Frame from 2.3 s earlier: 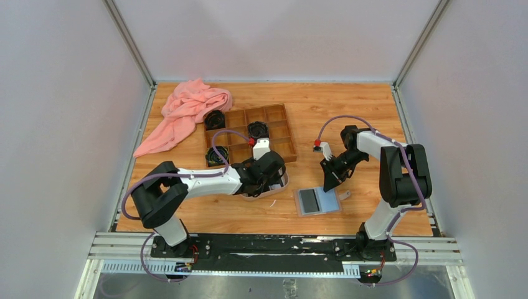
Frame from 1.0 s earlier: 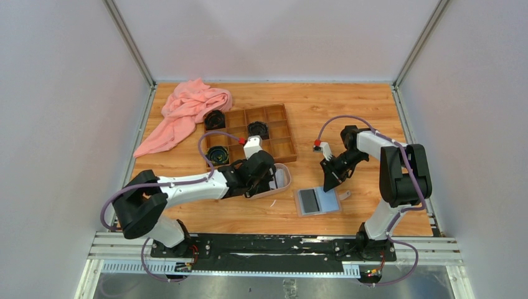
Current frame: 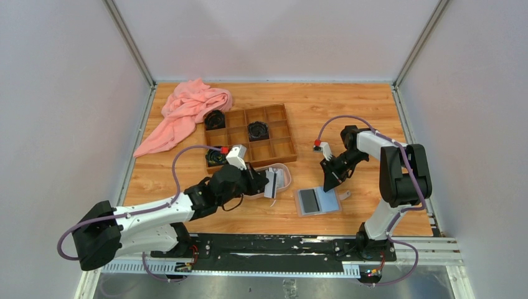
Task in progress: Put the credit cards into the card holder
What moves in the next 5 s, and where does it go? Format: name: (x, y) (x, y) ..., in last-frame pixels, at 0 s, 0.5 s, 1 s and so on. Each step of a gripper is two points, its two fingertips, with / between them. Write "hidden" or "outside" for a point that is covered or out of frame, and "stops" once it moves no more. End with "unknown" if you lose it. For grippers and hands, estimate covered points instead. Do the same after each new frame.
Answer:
white card with black stripe: (271, 184) (281, 193) (289, 200) (297, 202) (306, 204) (314, 207) stops
robot's left gripper: (268, 179)/(268, 179) (277, 185)/(277, 185) (287, 193)/(287, 193) (302, 192)/(302, 192) (310, 199)/(310, 199) (310, 201)/(310, 201) stops

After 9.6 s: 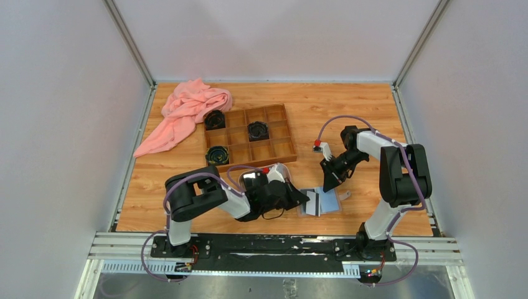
robot's left gripper: (309, 197)/(309, 197) (310, 193)/(310, 193) (311, 192)/(311, 192) (314, 193)/(314, 193) (316, 192)/(316, 192) (317, 195)/(318, 194) (318, 196)/(319, 195) (320, 196)/(321, 195) stops
robot's right gripper: (324, 191)/(324, 190) (324, 191)/(324, 190) (324, 191)/(324, 190) (324, 191)/(324, 190) (323, 187)/(323, 185) (323, 188)/(323, 187) (321, 184)/(322, 182) (322, 208)/(322, 208) (317, 209)/(317, 209) stops

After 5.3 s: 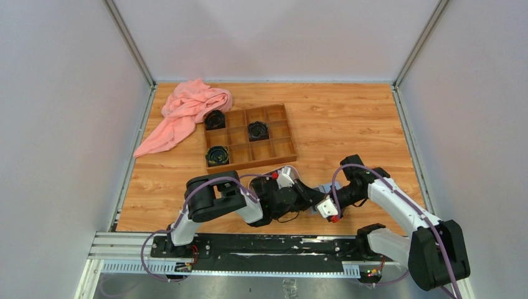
white card with black stripe: (320, 197) (320, 197) (319, 198) (319, 198) (319, 199) (320, 199) (314, 201) (311, 203) (309, 203) (307, 202) (306, 200)
robot's left gripper: (324, 196)/(325, 195) (324, 197)/(325, 196) (322, 198)/(323, 198) (322, 198)/(322, 198) (322, 200)/(322, 200) (320, 201)/(320, 201) (315, 201)/(315, 201) (311, 204)/(311, 204) (309, 204)/(309, 204) (307, 205)/(307, 205) (306, 201)/(306, 201)
robot's right gripper: (316, 207)/(316, 207) (318, 209)/(317, 207) (322, 211)/(321, 210) (324, 209)/(324, 207) (329, 193)/(329, 192) (329, 190)/(329, 189) (330, 186)/(330, 186) (313, 177)/(313, 175) (294, 182)/(294, 181) (275, 182)/(275, 180) (320, 191)/(321, 188)

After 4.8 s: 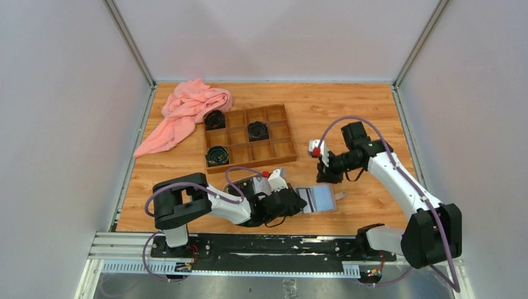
white card with black stripe: (306, 201) (305, 199) (307, 197) (308, 196) (309, 196) (311, 197) (312, 197) (314, 198) (315, 198) stops
robot's right gripper: (316, 181)/(316, 179) (328, 197)/(329, 196) (329, 196)/(329, 195) (329, 196)/(329, 195) (329, 196)/(329, 195) (329, 196)/(329, 195) (328, 196)/(329, 195) (328, 196)/(329, 195) (323, 181)/(323, 180) (301, 192)/(301, 191) (309, 197)/(309, 196)

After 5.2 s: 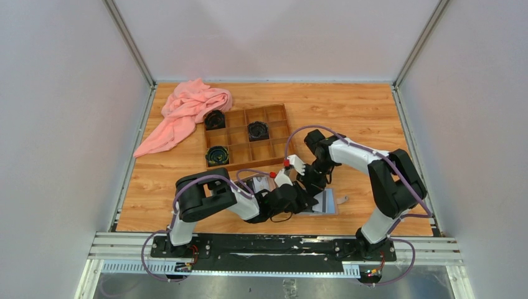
robot's left gripper: (314, 202)/(317, 200) (315, 203)/(318, 201) (314, 202)/(318, 201) (316, 194)/(321, 194) (279, 187)/(287, 193) (271, 191)/(279, 197) (307, 192)/(307, 192) (310, 194)/(310, 194) (310, 196)/(310, 196) (313, 198)/(313, 198) (311, 190)/(312, 190)
robot's right gripper: (310, 197)/(310, 196) (315, 196)/(315, 196) (323, 197)/(323, 193) (331, 204)/(330, 197) (333, 218)/(330, 214) (336, 218)/(334, 215) (333, 199)/(331, 196) (332, 196)/(331, 194) (332, 198)/(331, 195) (332, 198)/(330, 196) (335, 193)/(334, 187)

